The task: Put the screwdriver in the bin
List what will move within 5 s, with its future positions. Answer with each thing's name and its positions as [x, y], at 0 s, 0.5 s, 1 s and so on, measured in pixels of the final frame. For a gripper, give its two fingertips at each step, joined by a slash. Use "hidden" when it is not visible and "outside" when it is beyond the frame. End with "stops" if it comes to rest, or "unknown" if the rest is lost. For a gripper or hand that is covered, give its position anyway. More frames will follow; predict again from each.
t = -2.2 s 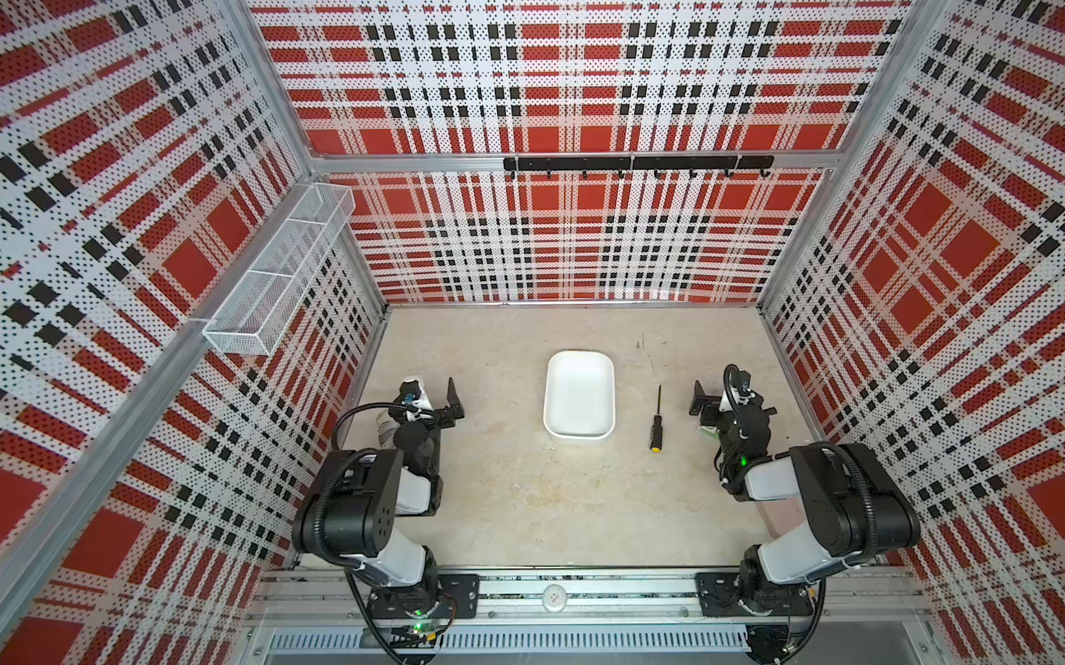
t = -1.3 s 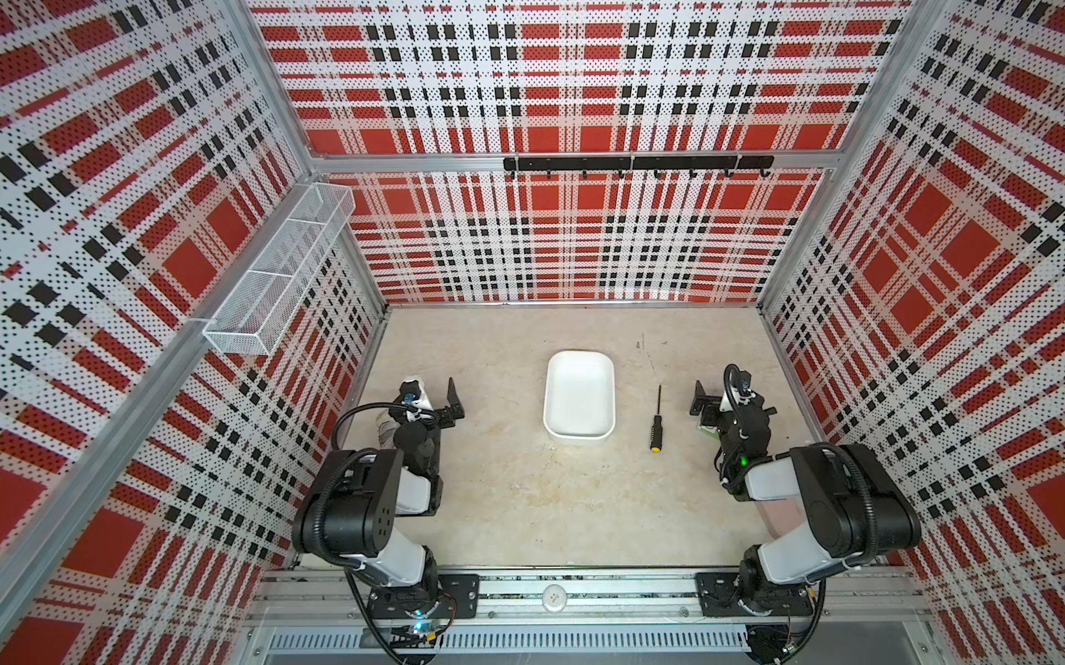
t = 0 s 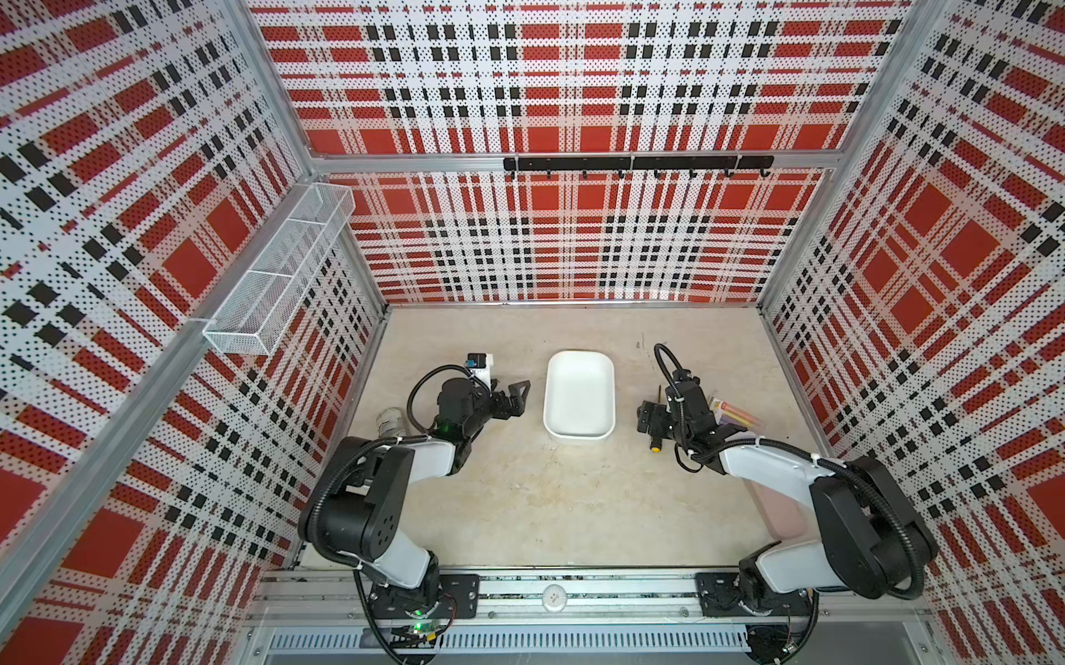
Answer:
right gripper: [639, 411]/[669, 407] [642, 426]/[666, 424] [647, 435]/[663, 433] [648, 425]/[661, 423] [631, 393]/[642, 392] [601, 390]/[613, 388] [583, 396]/[594, 394] [571, 405]/[582, 403] [568, 412]/[579, 411] [566, 419]/[577, 417] [566, 422]/[577, 420]

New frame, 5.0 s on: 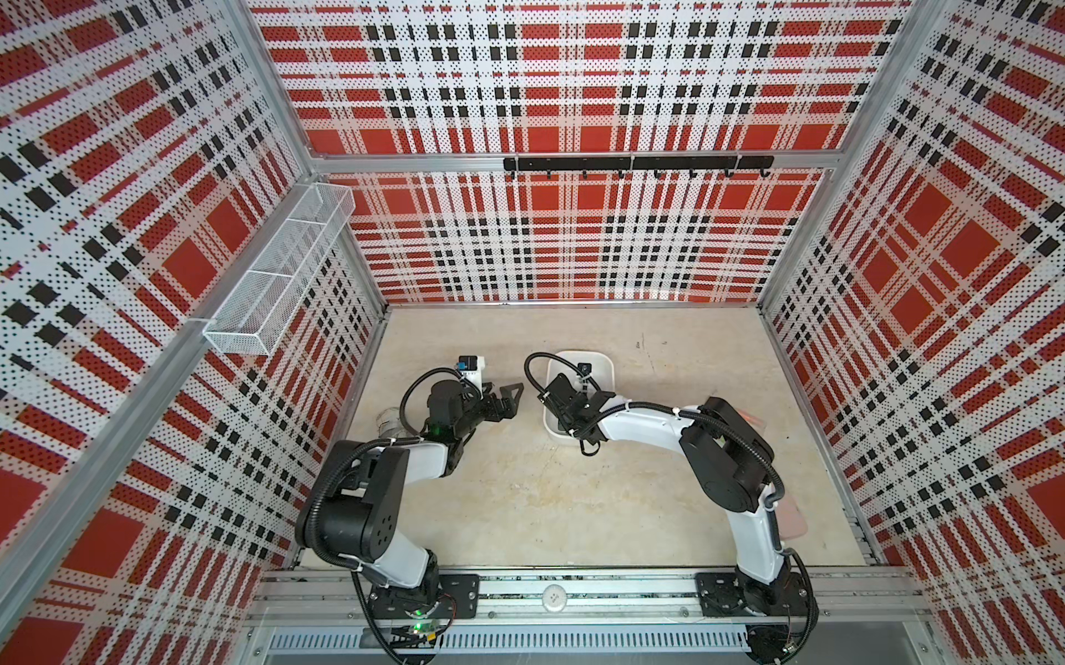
left gripper: [493, 377]/[524, 382] [493, 377]/[524, 382] [493, 377]/[524, 382] [489, 377]/[521, 381] [479, 375]/[511, 378] [429, 372]/[466, 374] [418, 382]/[453, 382] stops
right gripper: [566, 422]/[577, 421] [566, 422]/[577, 421] [564, 416]/[582, 413] [631, 398]/[650, 395] [704, 382]/[724, 381] [707, 392]/[727, 390] [709, 386]/[729, 386] [707, 387]/[727, 387] [705, 388]/[726, 388] [701, 379]/[727, 379] [694, 379]/[730, 379]

